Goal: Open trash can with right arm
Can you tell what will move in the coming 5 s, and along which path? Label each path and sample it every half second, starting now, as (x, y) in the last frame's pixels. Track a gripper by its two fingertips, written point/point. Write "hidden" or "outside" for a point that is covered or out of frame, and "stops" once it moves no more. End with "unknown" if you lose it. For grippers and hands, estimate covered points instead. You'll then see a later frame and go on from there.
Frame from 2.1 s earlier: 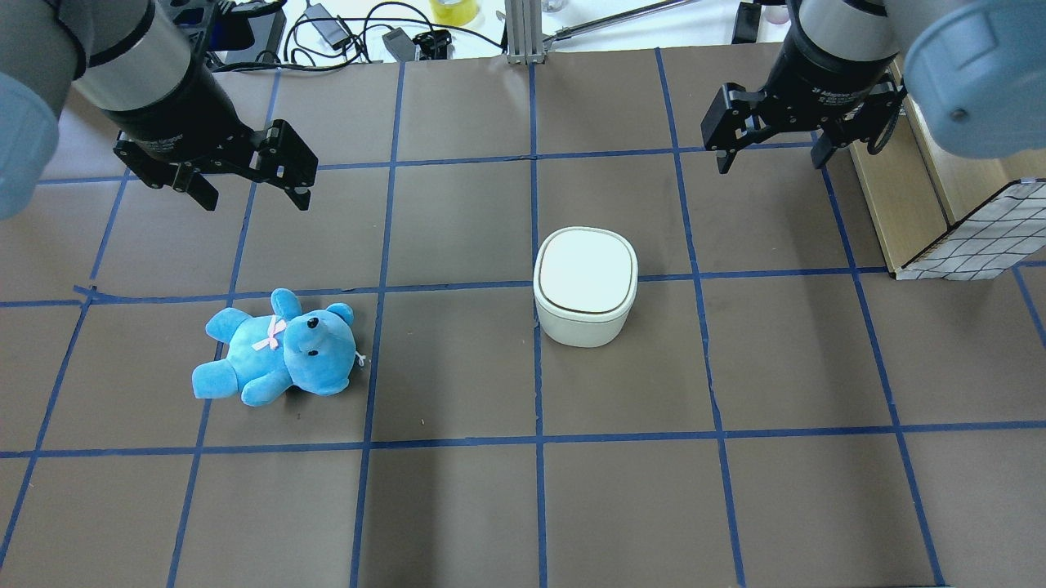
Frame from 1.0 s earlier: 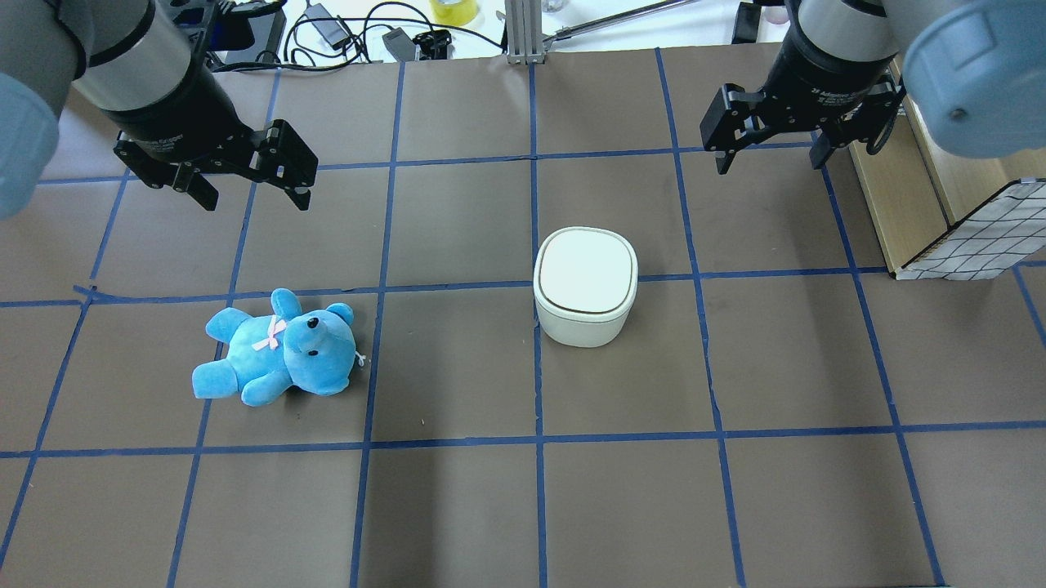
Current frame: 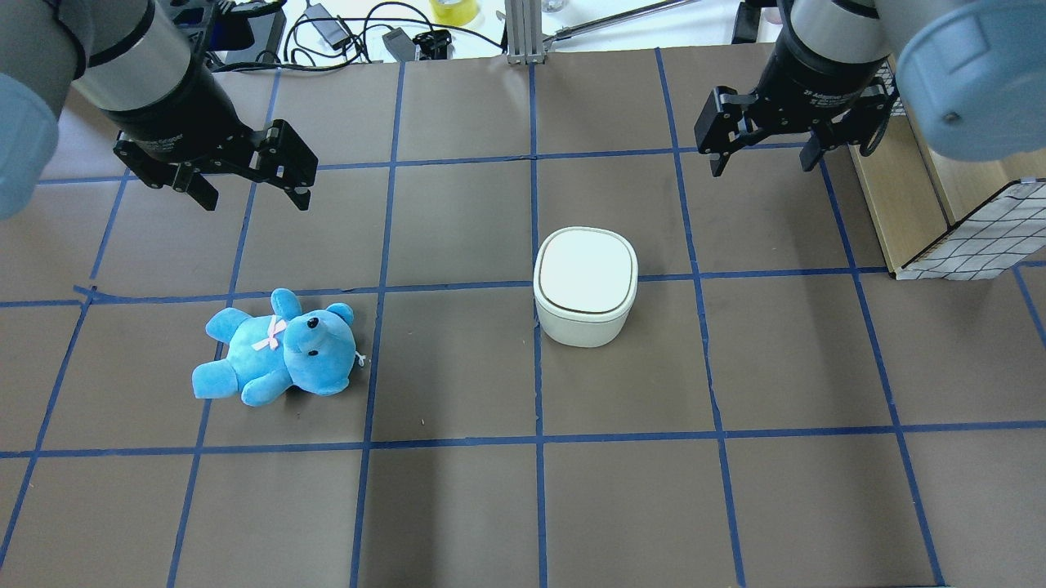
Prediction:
robot's right gripper: (716, 168)/(800, 164) (659, 205)/(682, 203) (622, 232)/(622, 232) (611, 235)/(611, 235) (607, 244)/(607, 244) (609, 271)/(609, 271) (611, 273)/(611, 273) (618, 264)/(618, 264) (638, 233)/(638, 233) (663, 204)/(684, 201) (678, 184)/(754, 167)

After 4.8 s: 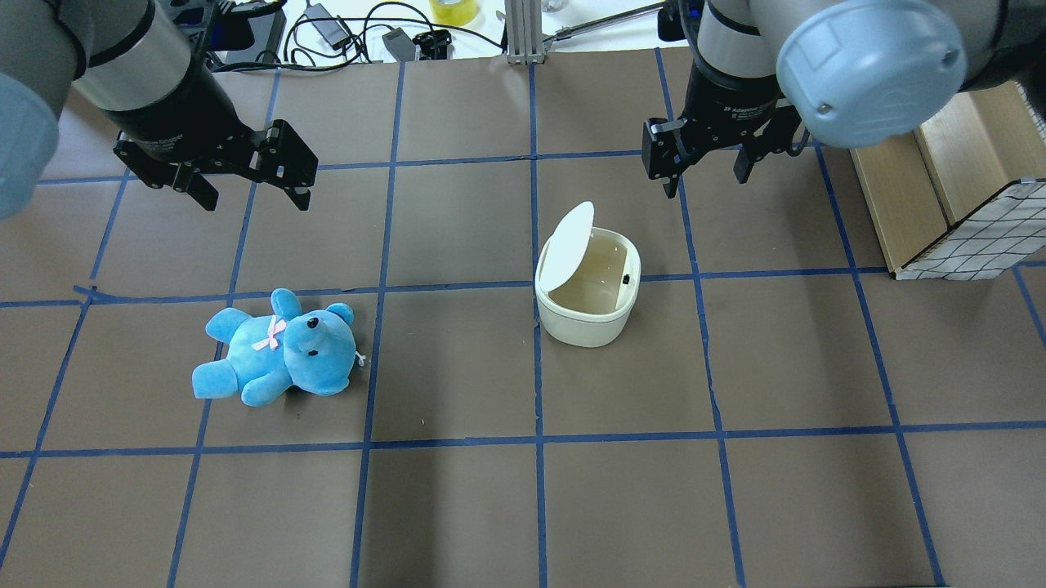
robot's right gripper: (675, 190)/(734, 178) (686, 180)/(763, 159) (707, 168)/(783, 148) (710, 166)/(786, 146) (713, 165)/(789, 145) (730, 164)/(808, 146) (739, 166)/(819, 151) (745, 179)/(828, 164) (741, 163)/(824, 149) (747, 143)/(832, 127) (761, 130)/(849, 111)

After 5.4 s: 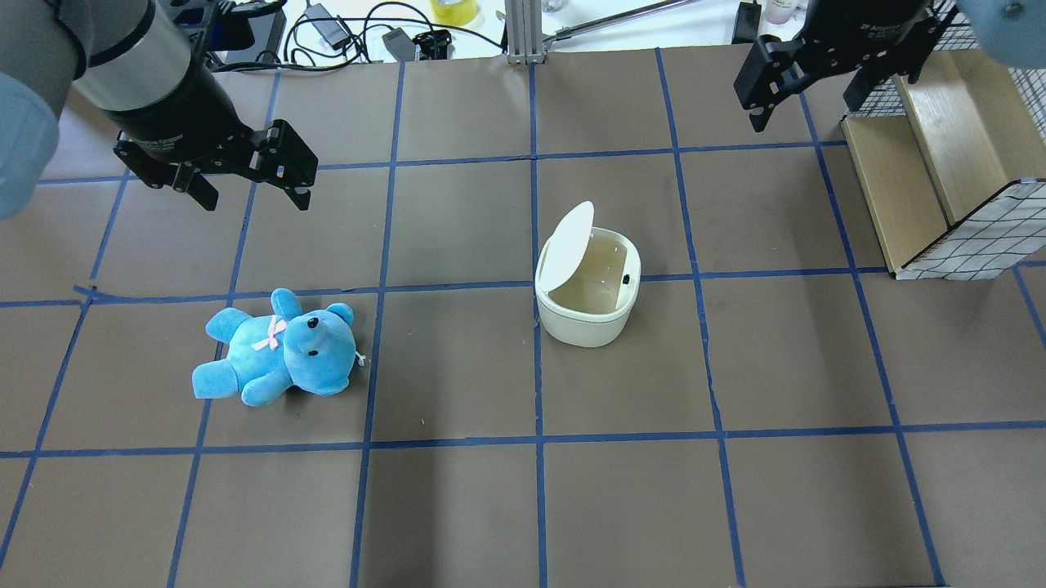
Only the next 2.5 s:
robot's right gripper: (760, 122)/(848, 104) (753, 133)/(839, 116) (748, 142)/(832, 125) (726, 145)/(809, 135) (728, 148)/(811, 138) (734, 152)/(817, 141)

